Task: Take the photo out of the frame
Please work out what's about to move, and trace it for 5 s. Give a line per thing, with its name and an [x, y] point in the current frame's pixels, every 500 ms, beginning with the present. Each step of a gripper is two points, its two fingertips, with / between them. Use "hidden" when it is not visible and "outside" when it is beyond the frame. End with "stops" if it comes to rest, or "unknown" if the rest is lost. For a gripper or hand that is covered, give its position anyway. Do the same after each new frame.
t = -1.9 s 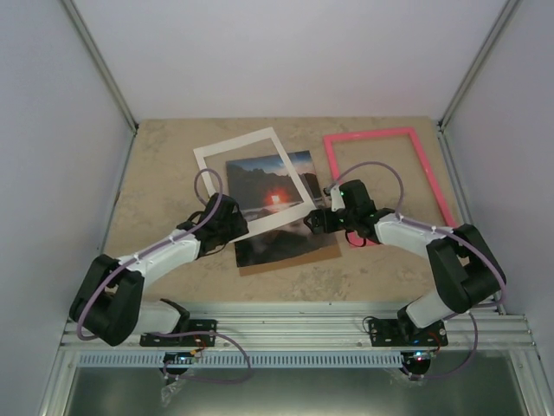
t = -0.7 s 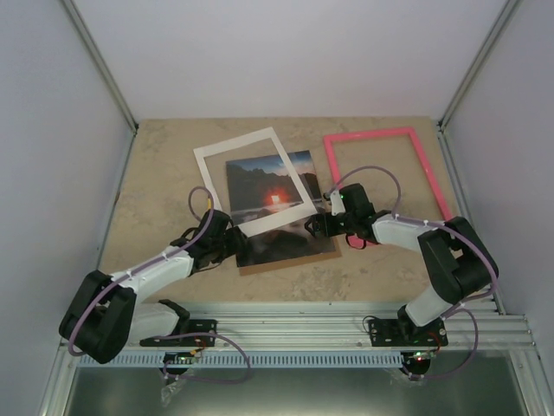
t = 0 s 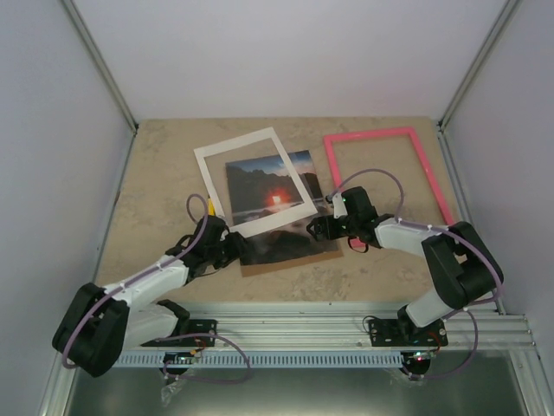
robot's left gripper: [239, 251]/[251, 243] [242, 251]/[253, 243] [245, 254]/[254, 245] [252, 251]/[260, 243] [260, 253]/[266, 246] [262, 241]/[263, 239] [257, 247]/[258, 247] [256, 249]/[256, 248] [255, 254]/[257, 252] [253, 261]/[256, 258] [252, 265]/[255, 262]
robot's right gripper: [307, 228]/[331, 224] [308, 228]/[332, 224] [309, 226]/[332, 222] [309, 224]/[332, 221] [310, 222]/[334, 219] [314, 220]/[337, 217] [315, 227]/[338, 225] [316, 237]/[340, 236] [312, 237]/[333, 236] [313, 236]/[331, 237] [310, 229]/[324, 232]

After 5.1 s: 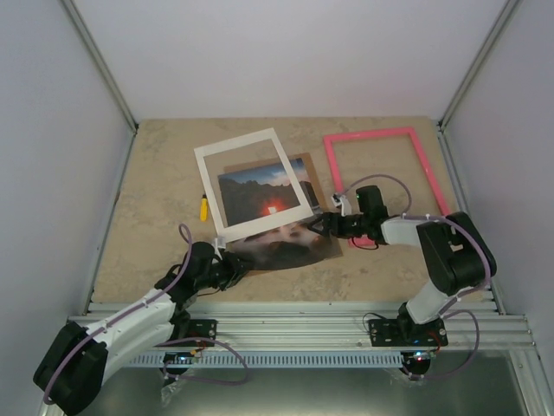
sunset landscape photo: [273, 216] [271, 214] [273, 215] [281, 215] [309, 202] [334, 186] [326, 184] [294, 185] [277, 200] [278, 212] [281, 211]
robot's left gripper: [252, 266]/[254, 262] [252, 266]/[254, 263] [252, 266]/[254, 263] [248, 267]/[253, 261] [238, 256]/[247, 248] [219, 246]/[236, 233] [208, 246]/[230, 230] [202, 245]/[225, 229] stops
robot's right gripper: [308, 227]/[321, 229] [307, 222]/[315, 223] [313, 224]/[315, 225] [321, 228]/[322, 228] [339, 220]/[339, 220] [356, 199]/[356, 199] [335, 177]/[335, 177] [303, 172]/[303, 172] [309, 218]/[309, 218] [317, 218]/[317, 218] [318, 222]/[324, 223]

